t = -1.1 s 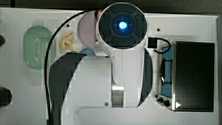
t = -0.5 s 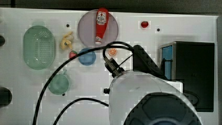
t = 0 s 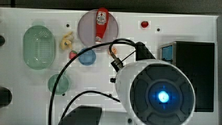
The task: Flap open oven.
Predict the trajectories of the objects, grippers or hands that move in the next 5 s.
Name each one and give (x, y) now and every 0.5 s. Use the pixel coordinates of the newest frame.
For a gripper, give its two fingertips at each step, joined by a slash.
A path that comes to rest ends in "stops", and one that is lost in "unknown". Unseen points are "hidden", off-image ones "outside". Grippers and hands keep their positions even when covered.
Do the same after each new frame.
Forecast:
blue oven door with black handle: (167, 71) (167, 71) (167, 71) (167, 71) (167, 71) (167, 71) (166, 71) (166, 71) (158, 71) (151, 71) (148, 71)
gripper: (131, 84)/(122, 72) (131, 86)/(126, 79) (144, 80)/(138, 76) (171, 79)/(164, 77) (180, 80)/(173, 78) (174, 80)/(168, 78) (173, 77)/(167, 76) (170, 74)/(164, 74) (156, 71)/(150, 71) (144, 70)/(140, 70) (136, 72)/(132, 73)

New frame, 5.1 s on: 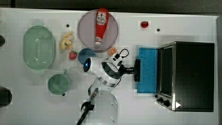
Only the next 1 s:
gripper: (135, 72)/(132, 73) (135, 71)/(131, 71) (130, 68)/(126, 67)

